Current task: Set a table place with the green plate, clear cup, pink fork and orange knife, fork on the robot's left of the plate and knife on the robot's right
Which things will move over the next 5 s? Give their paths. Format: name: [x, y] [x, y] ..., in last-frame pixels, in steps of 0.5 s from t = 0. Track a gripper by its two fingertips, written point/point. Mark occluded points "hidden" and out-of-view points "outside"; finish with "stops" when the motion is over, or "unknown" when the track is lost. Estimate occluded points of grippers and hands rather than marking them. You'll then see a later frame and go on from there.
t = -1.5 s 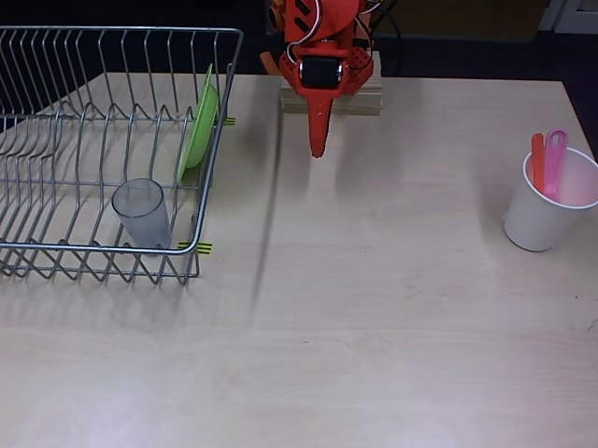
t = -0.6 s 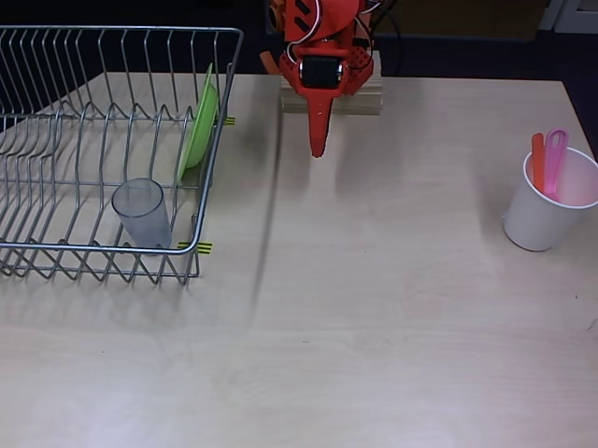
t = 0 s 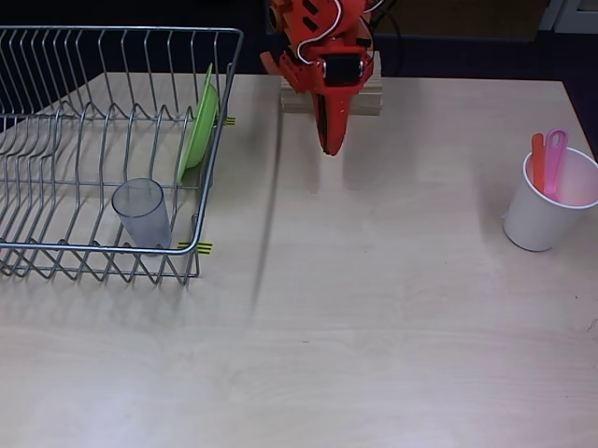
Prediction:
green plate: [198, 127] [198, 127] [198, 127] [198, 127] [198, 127] [198, 127] [198, 127] [198, 127] [195, 124] [196, 102] [218, 82]
gripper: [325, 152]/[325, 152] [313, 150]/[313, 150] [336, 163]/[336, 163] [334, 96]/[334, 96] [303, 58]/[303, 58] [268, 88]/[268, 88] [225, 94]/[184, 87] [231, 83]/[185, 73] [217, 98]/[184, 94] [208, 74]/[207, 74] [241, 29]/[241, 29]

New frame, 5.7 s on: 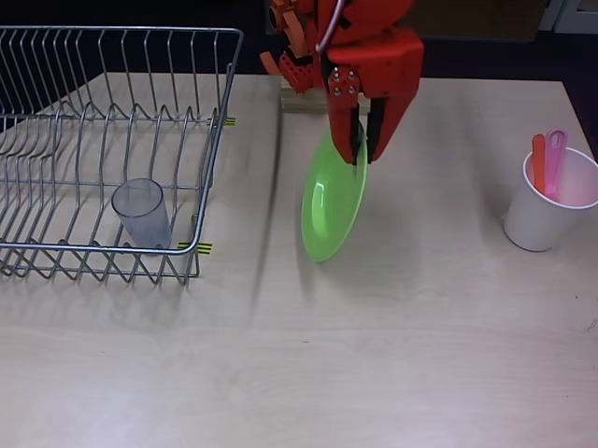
green plate: [335, 189] [357, 220] [360, 240] [358, 242] stops
clear cup: [144, 216] [144, 216] [144, 216] [144, 216] [144, 216] [144, 216] [143, 216] [142, 216] [143, 215] [147, 208] [137, 172]
gripper: [370, 162]/[370, 163] [417, 224]/[410, 224] [441, 247]/[416, 247] [441, 253]/[411, 253] [426, 198]/[395, 205] [255, 136]/[226, 140] [184, 143]/[115, 169] [169, 181]/[105, 217] [170, 188]/[115, 221] [170, 193]/[129, 217] [164, 146]/[118, 168]

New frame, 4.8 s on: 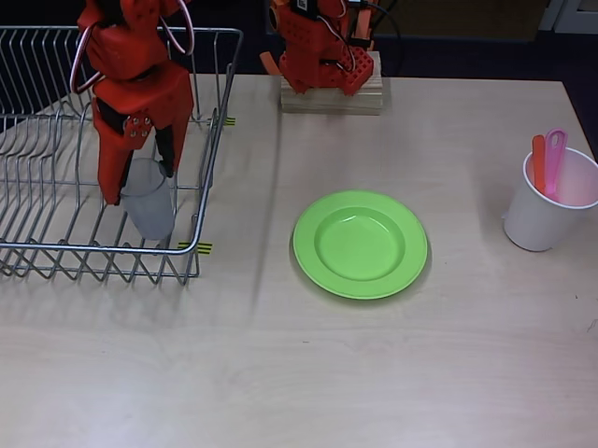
clear cup: [147, 199] [169, 173] [262, 224] [342, 320] [362, 328] [357, 320] stops
gripper: [169, 175]/[127, 200] [169, 114]/[120, 126] [287, 204]/[261, 231] [369, 293]/[345, 332] [381, 294]/[353, 333] [378, 289]/[346, 330] [377, 286]/[340, 334] [381, 271]/[328, 342] [413, 170]/[343, 209] [468, 129]/[450, 162] [522, 117]/[554, 149]

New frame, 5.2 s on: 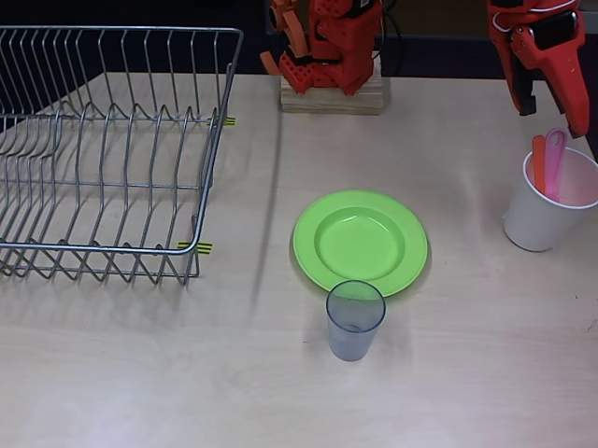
orange knife: [539, 184] [539, 184] [540, 184] [540, 185] [541, 185] [542, 186] [542, 186] [540, 185] [539, 182] [562, 142] [502, 116]
gripper: [524, 116]/[565, 146] [525, 109]/[531, 120] [521, 122]/[537, 138] [517, 136]/[529, 146] [513, 144]/[527, 155] [524, 141]/[544, 155] [522, 143]/[536, 154] [522, 144]/[530, 151] [534, 141]/[535, 142] [558, 103]/[558, 103] [543, 6]/[544, 6]

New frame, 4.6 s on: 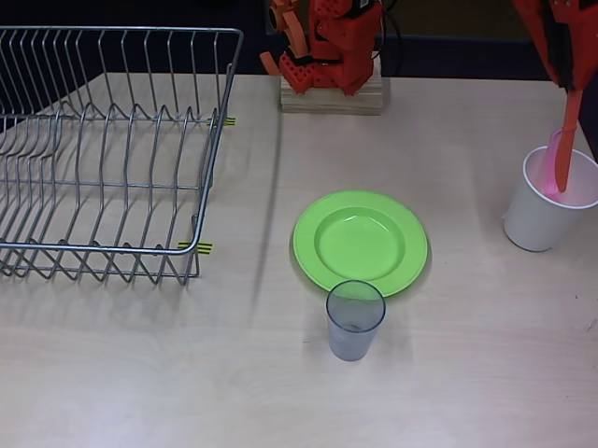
orange knife: [568, 133] [485, 112] [371, 156] [303, 217] [289, 235] [273, 243] [253, 253] stops
gripper: [564, 84]/[564, 84] [514, 15]/[515, 15] [344, 122]/[345, 122] [297, 180]/[297, 180] [283, 199]/[283, 199] [286, 200]/[290, 201] [286, 195]/[295, 198] [339, 178]/[340, 178] [461, 141]/[467, 153] [533, 119]/[535, 139] [552, 126]/[556, 149]

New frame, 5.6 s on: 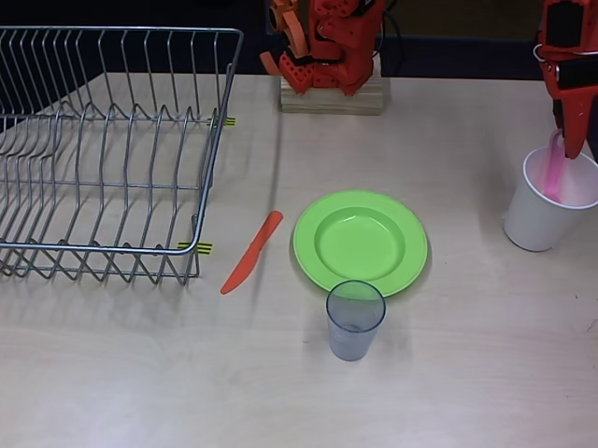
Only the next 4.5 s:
pink fork: [552, 182] [551, 182] [549, 183] [541, 187] [537, 196] [537, 197] [537, 197] [537, 197] [540, 198] [551, 192]
gripper: [566, 136]/[570, 151] [557, 145]/[561, 156] [557, 146]/[558, 150] [546, 145]/[551, 160] [512, 133]/[530, 157] [507, 133]/[542, 143] [508, 159]/[546, 162] [506, 175]/[542, 178] [511, 180]/[517, 180] [521, 174]/[521, 174]

